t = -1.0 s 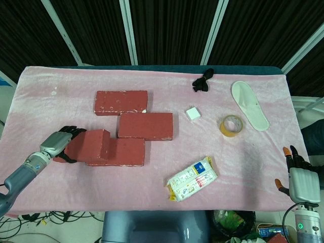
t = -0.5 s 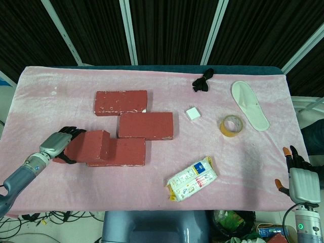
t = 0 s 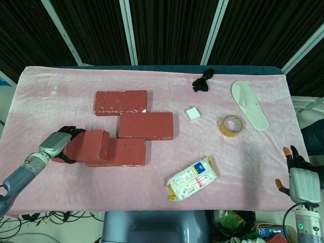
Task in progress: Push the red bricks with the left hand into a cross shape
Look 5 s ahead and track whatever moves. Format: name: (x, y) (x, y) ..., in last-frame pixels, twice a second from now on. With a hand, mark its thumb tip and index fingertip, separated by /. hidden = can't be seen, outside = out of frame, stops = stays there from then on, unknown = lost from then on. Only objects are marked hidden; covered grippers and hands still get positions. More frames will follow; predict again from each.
red brick: (81, 146) (77, 135) (78, 119) (78, 122) (80, 123) (83, 124) (88, 124) (93, 126) (93, 126) (95, 127) (96, 129)
left robot hand: (75, 161)/(86, 130) (72, 151)/(81, 118) (70, 133)/(83, 102) (73, 135)/(85, 105) (76, 136)/(87, 107) (79, 137)/(91, 108) (85, 137)/(94, 108) (89, 139)/(99, 110) (90, 139)/(100, 110) (92, 139)/(101, 110) (93, 139)/(102, 109)

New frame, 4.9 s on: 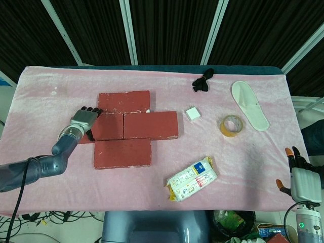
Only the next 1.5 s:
left robot hand: (94, 140)/(103, 111) (92, 135)/(101, 103) (60, 142)/(66, 104) (30, 174)/(24, 136)

